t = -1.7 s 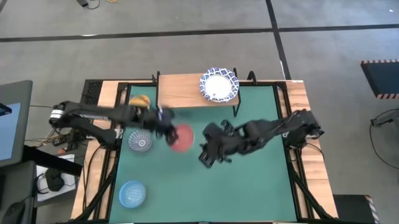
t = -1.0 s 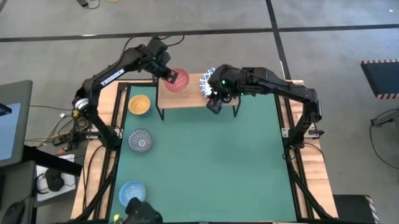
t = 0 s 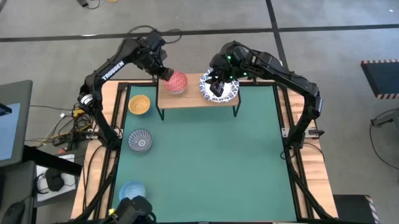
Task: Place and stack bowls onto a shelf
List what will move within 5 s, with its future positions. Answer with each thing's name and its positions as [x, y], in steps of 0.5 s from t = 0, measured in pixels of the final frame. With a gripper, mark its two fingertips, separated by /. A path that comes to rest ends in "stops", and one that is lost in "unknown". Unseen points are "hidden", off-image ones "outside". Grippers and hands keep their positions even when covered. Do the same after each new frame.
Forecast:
gray striped bowl: [140, 141] [140, 141] [140, 141] [140, 141] [140, 140] [140, 140] [140, 139] [141, 137] [150, 130] [160, 128] [168, 135]
robot's left gripper: [161, 75]/[167, 78] [151, 67]/[158, 70] [137, 99]/[143, 102] [134, 117]/[139, 122] [134, 125]/[137, 132] [138, 138]/[140, 144] [143, 147]/[144, 154] [144, 149]/[144, 149] [152, 142]/[152, 142] [158, 137]/[158, 137] [161, 138]/[161, 138]
robot's right gripper: [206, 82]/[209, 76] [193, 95]/[195, 89] [177, 109]/[179, 104] [162, 133]/[165, 129] [156, 151]/[156, 144] [153, 146]/[152, 139] [161, 140]/[161, 133] [162, 133]/[162, 125] [165, 112]/[169, 107] [169, 119]/[172, 113] [178, 125]/[180, 117]

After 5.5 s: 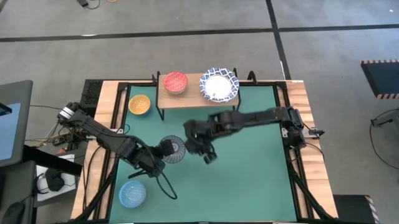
gray striped bowl: [172, 149] [174, 156] [177, 154] [180, 156] [181, 161] [179, 168] [178, 169] [176, 168] [174, 167] [175, 166] [178, 167]
robot's left gripper: [163, 154]/[163, 154] [165, 158]/[165, 158] [167, 157]/[167, 157] [176, 162]/[176, 162] [174, 168]/[174, 168] [172, 171]/[172, 171] [168, 172]/[168, 172] [163, 169]/[163, 169] [166, 167]/[161, 171] [151, 146]/[151, 156] [150, 141]/[151, 150]
robot's right gripper: [192, 149]/[188, 142] [193, 155]/[188, 149] [192, 145]/[189, 138] [200, 136]/[202, 131] [198, 166]/[197, 160] [198, 172]/[194, 166] [197, 172]/[191, 168] [194, 173]/[189, 169] [187, 166]/[187, 159] [177, 153]/[181, 148] [180, 160]/[183, 155]

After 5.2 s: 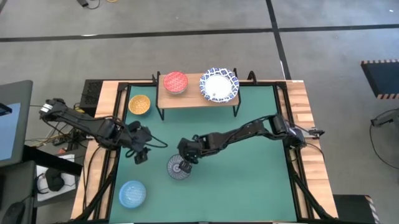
gray striped bowl: [179, 167] [174, 135] [179, 83] [180, 77] [181, 80] [180, 82] stops
light blue bowl: [132, 194] [132, 194] [132, 194] [132, 194] [132, 194] [132, 194] [132, 194] [132, 194] [132, 194] [137, 188] [150, 172]
robot's left gripper: [149, 140]/[151, 149] [148, 130]/[153, 138] [143, 115]/[149, 120] [141, 111]/[147, 114] [144, 111]/[150, 114] [140, 115]/[147, 117] [144, 139]/[148, 143] [144, 163]/[145, 167] [134, 174]/[133, 180] [136, 177]/[135, 183] [137, 178]/[137, 178]
robot's right gripper: [183, 157]/[183, 156] [178, 123]/[178, 123] [187, 69]/[187, 69] [187, 70]/[188, 70] [184, 70]/[187, 68] [184, 74]/[187, 71] [182, 71]/[184, 67] [175, 84]/[178, 80] [174, 115]/[177, 110] [179, 130]/[183, 126] [177, 145]/[179, 138]

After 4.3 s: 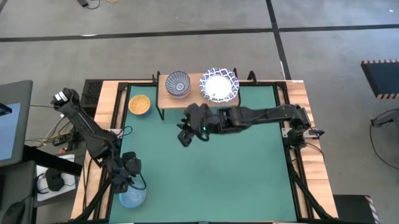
light blue bowl: [132, 194] [145, 179] [158, 163] [169, 151] [173, 152] [178, 152] [181, 152] [184, 152] stops
robot's left gripper: [136, 178]/[135, 184] [136, 180]/[136, 180] [150, 159]/[150, 159] [167, 138]/[167, 138] [180, 143]/[180, 143] [180, 145]/[180, 145] [180, 138]/[180, 138] [182, 145]/[182, 145] [177, 146]/[178, 151] [159, 127]/[163, 133] [148, 123]/[152, 128]
robot's right gripper: [178, 125]/[182, 120] [179, 132]/[184, 128] [179, 160]/[178, 152] [186, 159]/[183, 152] [194, 155]/[189, 148] [193, 163]/[188, 157] [208, 165]/[207, 158] [208, 167]/[209, 161] [202, 161]/[205, 155] [192, 138]/[196, 134] [192, 146]/[196, 141]

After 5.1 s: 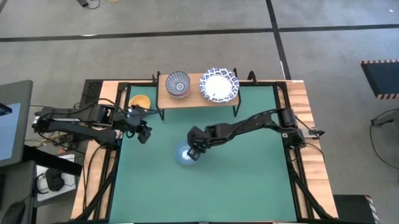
light blue bowl: [187, 154] [190, 156] [186, 128] [183, 101] [180, 81] stops
robot's left gripper: [148, 123]/[152, 128] [148, 123]/[152, 129] [148, 122]/[152, 127] [145, 119]/[150, 123] [142, 113]/[148, 117] [139, 112]/[146, 116] [138, 116]/[144, 120] [143, 114]/[148, 118] [142, 115]/[145, 118] [149, 121]/[149, 121] [150, 121]/[150, 121]
robot's right gripper: [193, 147]/[196, 143] [194, 147]/[195, 146] [178, 130]/[179, 130] [182, 81]/[183, 80] [185, 74]/[186, 73] [185, 75]/[186, 74] [182, 75]/[188, 69] [188, 70]/[193, 63] [190, 70]/[195, 63] [189, 72]/[193, 65] [189, 76]/[193, 69]

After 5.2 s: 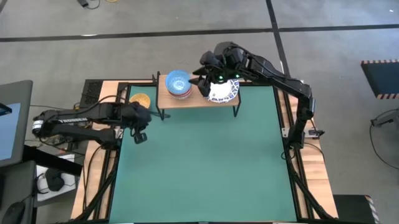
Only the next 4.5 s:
robot's left gripper: [149, 124]/[149, 124] [146, 123]/[148, 126] [145, 123]/[149, 129] [146, 118]/[150, 123] [145, 112]/[149, 117] [147, 116]/[150, 119] [144, 111]/[148, 116] [146, 114]/[146, 114] [146, 111]/[146, 111] [139, 106]/[144, 109]
robot's right gripper: [189, 81]/[193, 73] [190, 94]/[195, 86] [194, 94]/[199, 86] [200, 83]/[205, 75] [206, 71]/[211, 63] stops

